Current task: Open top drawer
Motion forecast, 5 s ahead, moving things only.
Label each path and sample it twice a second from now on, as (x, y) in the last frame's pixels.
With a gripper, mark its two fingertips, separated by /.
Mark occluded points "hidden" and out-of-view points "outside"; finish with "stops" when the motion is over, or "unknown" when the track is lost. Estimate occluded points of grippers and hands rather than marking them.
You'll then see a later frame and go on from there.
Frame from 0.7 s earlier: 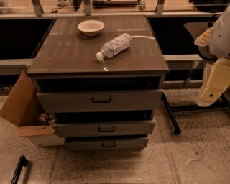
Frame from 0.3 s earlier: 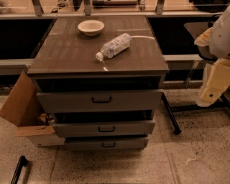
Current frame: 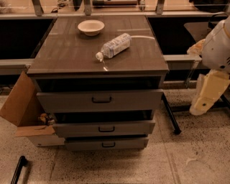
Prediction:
robot gripper with yellow fingers: (188, 52)/(195, 113) (178, 65)/(186, 123) (172, 70)/(180, 128) (159, 81)/(166, 131) (151, 86)/(156, 132) (145, 87)/(149, 132) (139, 88)/(145, 129) (134, 87)/(142, 126) (132, 86)/(139, 123) (130, 87)/(136, 119) (130, 91)/(133, 115)

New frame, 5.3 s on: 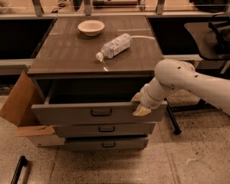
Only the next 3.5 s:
grey top drawer with black handle: (100, 103) (99, 111) (99, 115) stops
robot gripper with yellow fingers: (131, 101)/(134, 114) (135, 116)/(137, 127) (137, 124)/(138, 134) (137, 124)/(138, 135) (137, 124)/(138, 135) (137, 116)/(145, 150) (139, 107)/(150, 154) (140, 106)/(152, 153)

